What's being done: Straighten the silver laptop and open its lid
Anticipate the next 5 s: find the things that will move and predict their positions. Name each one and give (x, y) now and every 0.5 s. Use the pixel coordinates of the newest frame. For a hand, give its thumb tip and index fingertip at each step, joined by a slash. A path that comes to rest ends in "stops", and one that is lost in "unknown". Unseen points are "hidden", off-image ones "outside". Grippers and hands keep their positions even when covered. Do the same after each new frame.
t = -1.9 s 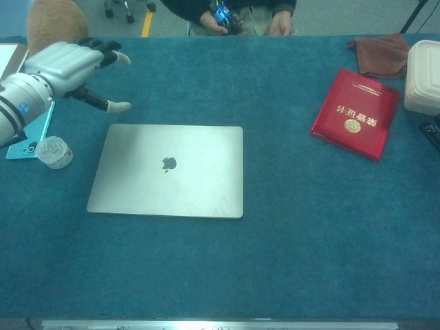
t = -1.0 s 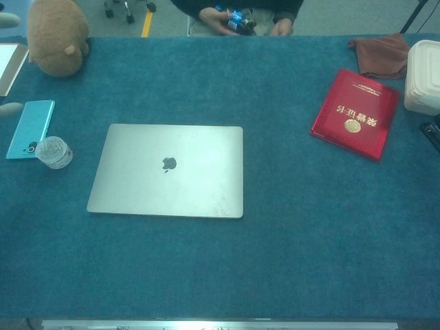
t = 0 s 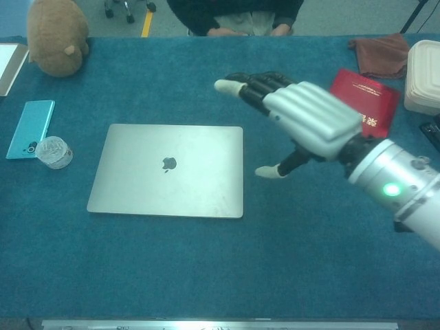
silver laptop: (169, 170) (169, 170) (169, 170) (169, 170) (169, 170) (169, 164) (169, 157) (169, 151) (169, 146) (169, 143) (169, 141)
right robot hand: (256, 172)/(215, 85) (197, 204)/(145, 139) (176, 217)/(125, 158) (166, 223)/(115, 168) (164, 221)/(117, 168) (161, 211)/(120, 167) (158, 200)/(117, 162) (157, 187)/(115, 149) (157, 175)/(113, 136) (156, 166)/(112, 125) (156, 160)/(111, 119)
human hand on the left: (241, 34)/(241, 40) (224, 35)/(221, 41) (226, 33)/(223, 41) (231, 33)/(226, 40) (230, 32)/(226, 40) (231, 32)/(227, 40) (228, 32)/(225, 40) (226, 32)/(223, 40) (207, 28)/(205, 37) (154, 26)/(154, 33) (148, 36)/(145, 42)

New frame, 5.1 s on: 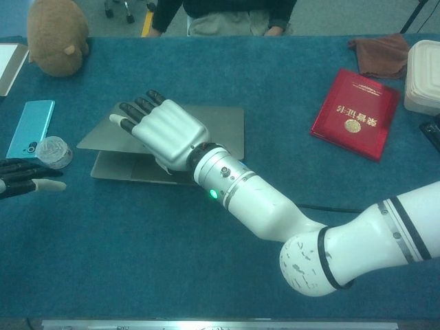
silver laptop: (169, 141) (170, 140) (170, 139) (170, 139) (170, 138) (170, 133) (170, 123) (171, 114) (172, 107) (173, 104) (173, 103)
left robot hand: (0, 241)/(65, 187) (36, 238)/(100, 185) (49, 234)/(110, 184) (59, 232)/(117, 185) (61, 232)/(118, 187) (61, 232)/(117, 188) (61, 232)/(118, 188) (60, 232)/(116, 188) (58, 232)/(114, 186) (57, 233)/(114, 187) (55, 226)/(111, 179)
right robot hand: (156, 159)/(110, 118) (157, 155)/(111, 113) (158, 152)/(113, 110) (159, 151)/(113, 108) (160, 145)/(115, 102) (165, 123)/(121, 77) (175, 89)/(135, 39) (190, 60)/(152, 6) (210, 34)/(175, 0) (230, 17)/(199, 0) (236, 9)/(210, 0)
human hand on the right: (265, 35)/(270, 42) (265, 35)/(269, 42) (264, 35)/(268, 42) (263, 35)/(268, 42) (263, 35)/(268, 42) (264, 35)/(268, 42) (265, 35)/(269, 42) (267, 33)/(277, 36) (280, 7)/(285, 16) outside outside

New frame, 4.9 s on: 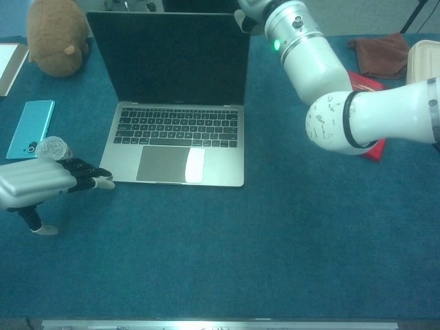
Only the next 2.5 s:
left robot hand: (58, 232)/(114, 186) (45, 205)/(97, 151) outside outside outside outside
right robot hand: (236, 12)/(207, 0) (239, 0)/(223, 0) outside outside outside outside

